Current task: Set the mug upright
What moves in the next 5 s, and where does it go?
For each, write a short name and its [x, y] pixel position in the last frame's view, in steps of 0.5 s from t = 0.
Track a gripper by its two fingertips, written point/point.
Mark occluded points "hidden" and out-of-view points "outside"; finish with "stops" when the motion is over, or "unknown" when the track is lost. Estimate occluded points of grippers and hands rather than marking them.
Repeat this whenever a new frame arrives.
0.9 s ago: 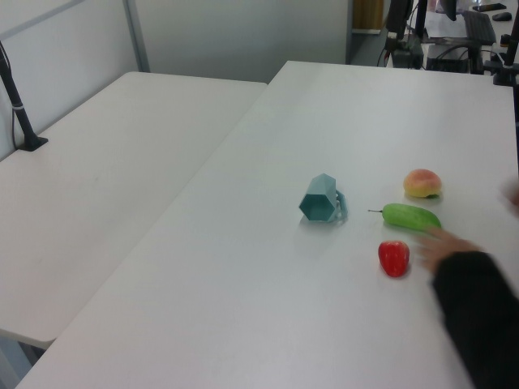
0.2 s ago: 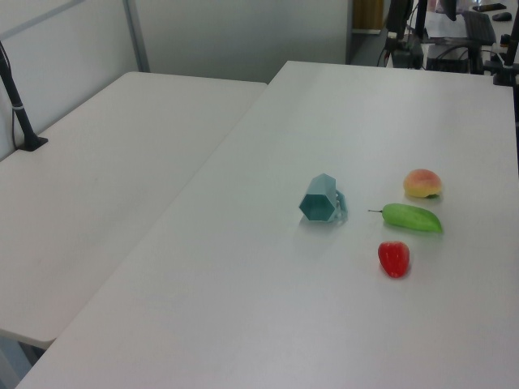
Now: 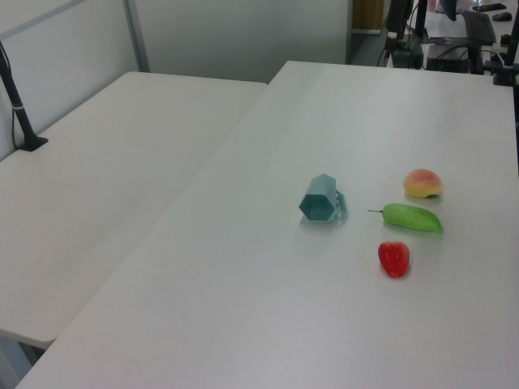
teal hexagonal mug: [323, 199] [323, 199] [323, 199] [323, 199] [323, 199] [323, 199] [323, 199] [323, 199] [321, 197] [322, 186] [314, 156]
gripper: [397, 39]/[389, 50] [397, 39]/[389, 50] [389, 43]/[381, 54] [368, 54]/[361, 69] [351, 100]/[340, 127] [334, 146]/[318, 178] [324, 168]/[308, 201] [331, 175]/[318, 209] [330, 179]/[323, 200] [329, 176]/[326, 182] [319, 151]/[317, 154]

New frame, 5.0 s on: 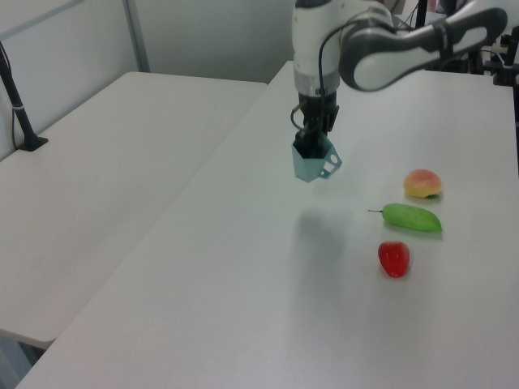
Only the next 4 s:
teal hexagonal mug: [314, 157] [311, 133] [313, 158] [311, 170] [311, 177] stops
gripper: [320, 152]/[317, 155] [314, 131]/[312, 132] [317, 159]/[315, 161] [318, 171]/[315, 175] [317, 152]/[305, 167] [326, 76]/[310, 87] [394, 38]/[373, 49] [416, 29]/[400, 41] [399, 27]/[390, 39]

